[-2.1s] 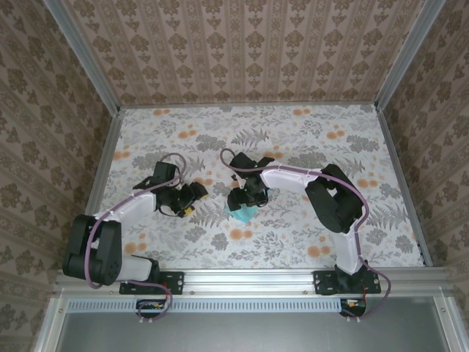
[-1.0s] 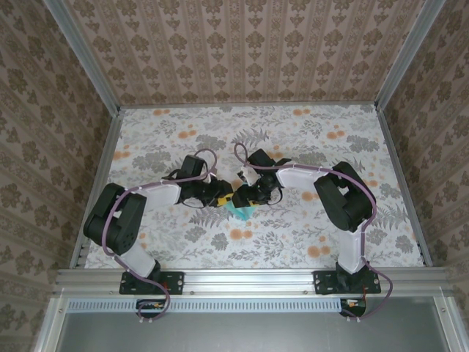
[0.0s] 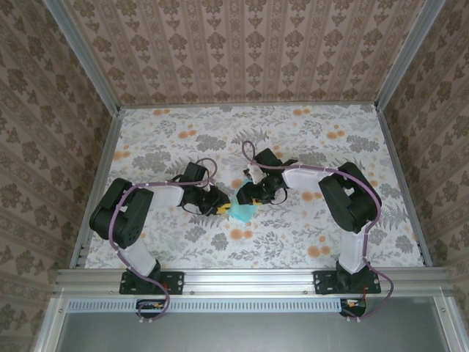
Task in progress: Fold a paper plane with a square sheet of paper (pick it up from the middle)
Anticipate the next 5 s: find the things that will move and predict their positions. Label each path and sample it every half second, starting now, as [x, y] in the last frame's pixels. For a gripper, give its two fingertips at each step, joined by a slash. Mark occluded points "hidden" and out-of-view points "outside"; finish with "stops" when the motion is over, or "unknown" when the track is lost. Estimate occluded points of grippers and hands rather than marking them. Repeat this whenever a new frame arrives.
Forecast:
robot's left gripper: [228, 208]/[230, 205] [230, 208]/[233, 204] [219, 200]/[223, 195] [194, 205]/[202, 195] [194, 206]/[202, 194] [207, 201]/[215, 190] [225, 197]/[230, 190] [232, 202]/[234, 199] [229, 207]/[229, 207] [229, 208]/[230, 207] [232, 203]/[233, 203]
robot's right gripper: [239, 203]/[249, 203] [241, 201]/[251, 202] [237, 203]/[251, 202] [232, 211]/[252, 202] [235, 210]/[253, 203] [239, 206]/[252, 203] [240, 205]/[251, 203] [239, 205]/[250, 203] [237, 204]/[248, 203] [236, 200]/[248, 202] [244, 204]/[250, 204]

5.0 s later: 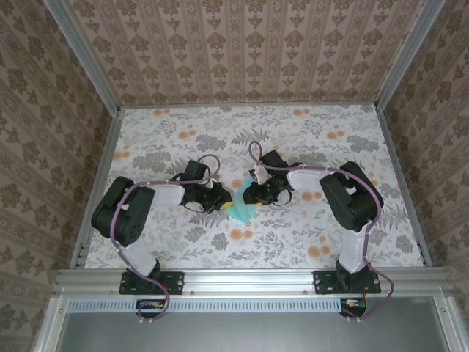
robot's left gripper: [232, 203]/[233, 203] [241, 200]/[242, 198] [242, 200]/[243, 199] [242, 203]/[243, 202] [242, 204]/[243, 203] [242, 204]/[243, 203] [243, 203]/[244, 202] [246, 202]/[248, 201] [247, 205]/[248, 204] [247, 209]/[248, 208] [247, 209]/[248, 208]
robot's right gripper: [244, 204]/[250, 204] [244, 203]/[250, 204] [249, 206]/[249, 206] [251, 205]/[252, 205] [250, 203]/[257, 205] [249, 205]/[253, 206] [254, 206]/[254, 206] stops

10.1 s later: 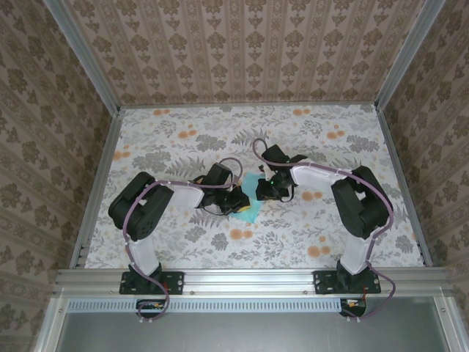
robot's left gripper: [248, 207]/[249, 206] [248, 207]/[249, 206] [244, 197]/[245, 196] stops
robot's right gripper: [259, 199]/[264, 199] [257, 203]/[258, 203] [258, 205]/[258, 205] [258, 205]/[258, 205] [255, 202]/[256, 201] [244, 211]/[244, 211] [248, 215]/[249, 215] [251, 216]/[252, 216] [256, 221]/[256, 221] [248, 209]/[248, 209] [249, 214]/[249, 214]

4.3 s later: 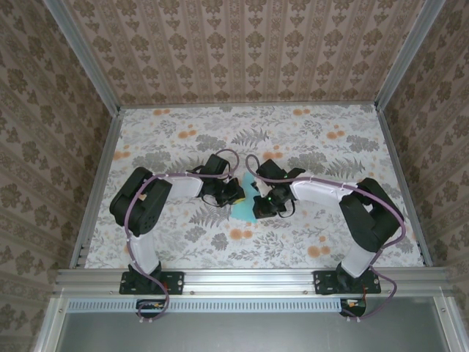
robot's left gripper: [242, 200]/[243, 199] [243, 200]/[243, 199] [243, 200]/[244, 199] [244, 200]/[244, 199] [252, 201]/[252, 201] [250, 207]/[251, 207] [250, 207]/[250, 207] [249, 206]/[249, 206] [240, 195]/[240, 195] [230, 186]/[233, 184] [221, 192]/[231, 185]
robot's right gripper: [257, 217]/[257, 217] [247, 211]/[247, 211] [252, 217]/[253, 217] [256, 221]/[256, 221] [256, 221]/[256, 221] [256, 221]/[256, 221] [252, 214]/[252, 214] [255, 218]/[255, 218] [256, 218]/[256, 218] [257, 218]/[258, 218] [262, 194]/[272, 197]

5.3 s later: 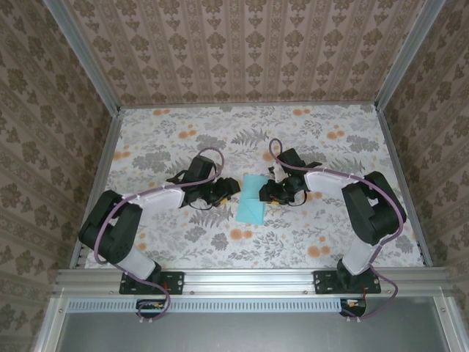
turquoise paper sheet: [253, 199] [253, 199] [253, 199] [253, 199] [247, 183] [206, 177] [207, 181] [225, 188] [229, 190] [229, 191] [231, 194]
robot's left gripper: [230, 197]/[239, 191] [240, 201]/[246, 197] [245, 201]/[250, 197] [249, 198]/[249, 198] [243, 185]/[243, 185] [209, 169]/[209, 169] [217, 183]/[217, 183] [231, 191]/[239, 196] [218, 177]/[239, 177] [174, 193]/[191, 183] [177, 197]/[193, 186]
robot's right gripper: [260, 200]/[267, 202] [261, 201]/[262, 202] [263, 202]/[263, 202] [262, 202]/[264, 202] [273, 177]/[289, 181] [284, 171]/[306, 180] [293, 172]/[315, 184] [298, 173]/[319, 187] [274, 171]/[292, 179] [214, 190]/[225, 191] [213, 204]/[223, 203]

